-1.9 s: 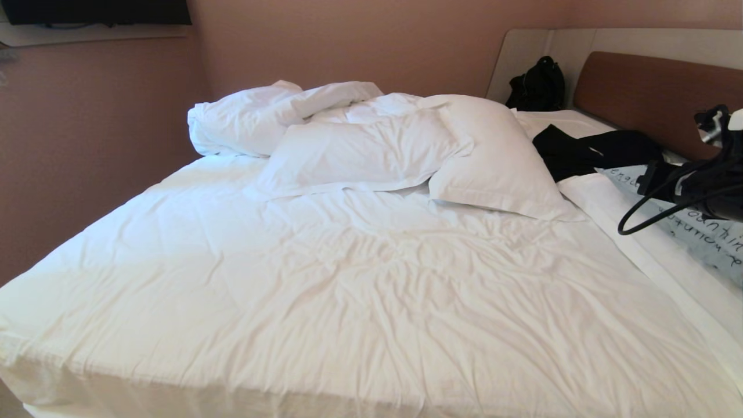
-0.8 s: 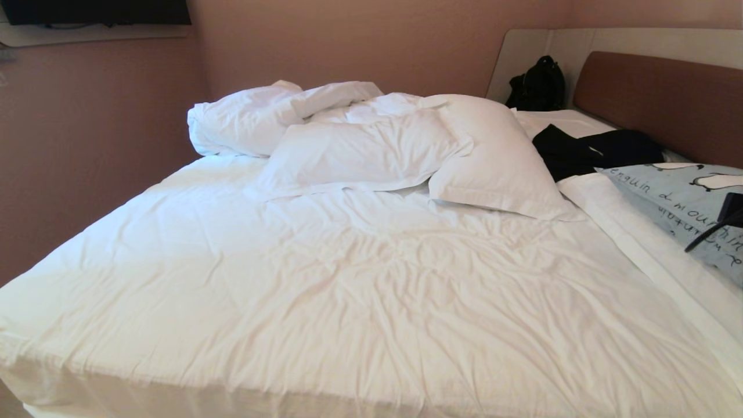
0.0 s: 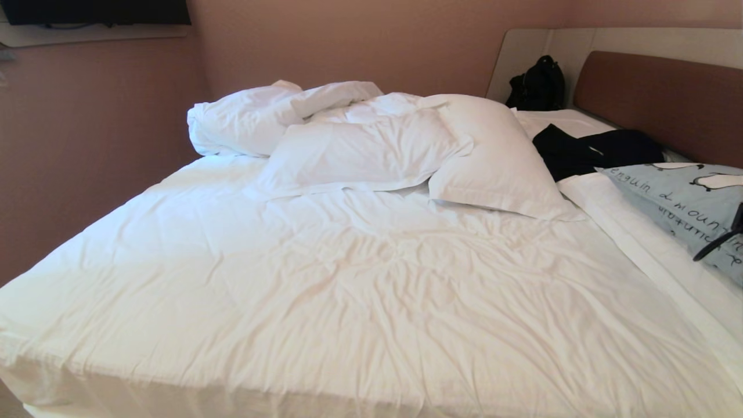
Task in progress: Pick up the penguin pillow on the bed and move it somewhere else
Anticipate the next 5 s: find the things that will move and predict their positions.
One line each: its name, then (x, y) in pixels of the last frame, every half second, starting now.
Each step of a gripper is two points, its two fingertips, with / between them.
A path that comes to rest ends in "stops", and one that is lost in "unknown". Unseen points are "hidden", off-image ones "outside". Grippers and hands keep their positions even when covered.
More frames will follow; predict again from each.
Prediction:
robot's right gripper: (738, 205)/outside (732, 203)/outside outside outside outside (736, 263)/outside (720, 274)/outside (722, 270)/outside (727, 268)/outside (739, 268)/outside outside

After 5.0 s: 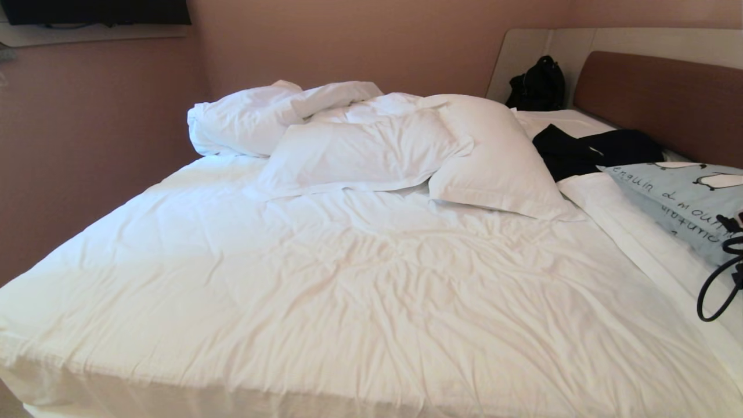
blue-gray penguin pillow: (699, 209) (699, 208) (698, 206) (695, 201) (685, 192) (666, 187) (628, 189) (602, 192) (583, 194) (575, 183) (577, 174)
robot's right gripper: outside outside outside outside outside (734, 178)/(739, 177) (711, 157)/(715, 158) (696, 159)/(700, 159) (689, 155)/(693, 156) (703, 144)/(706, 145) (718, 135)/(721, 136)

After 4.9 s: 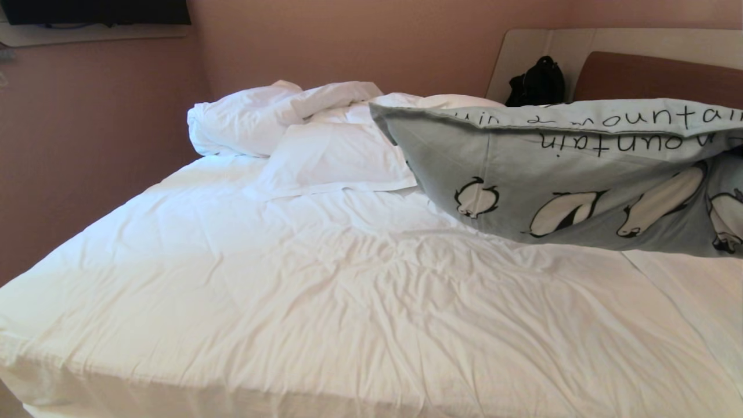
blue-gray penguin pillow: (577, 174) (577, 172) (579, 175) (580, 180) (580, 182) (583, 177) (582, 181) (584, 180) (608, 170) (651, 152) (687, 173)
robot's right gripper: (718, 136)/(721, 137) (719, 134)/(723, 135) (715, 136)/(718, 137) (712, 138)/(715, 139) (713, 136)/(716, 137) (716, 136)/(719, 137) (718, 134)/(721, 135) (719, 134)/(722, 135) (740, 126)/outside outside outside

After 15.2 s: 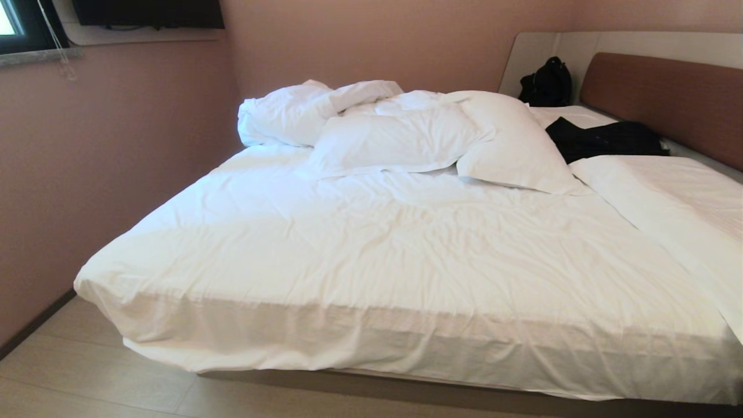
robot's right gripper: outside outside outside (732, 281)/(733, 281) outside outside outside outside outside outside outside

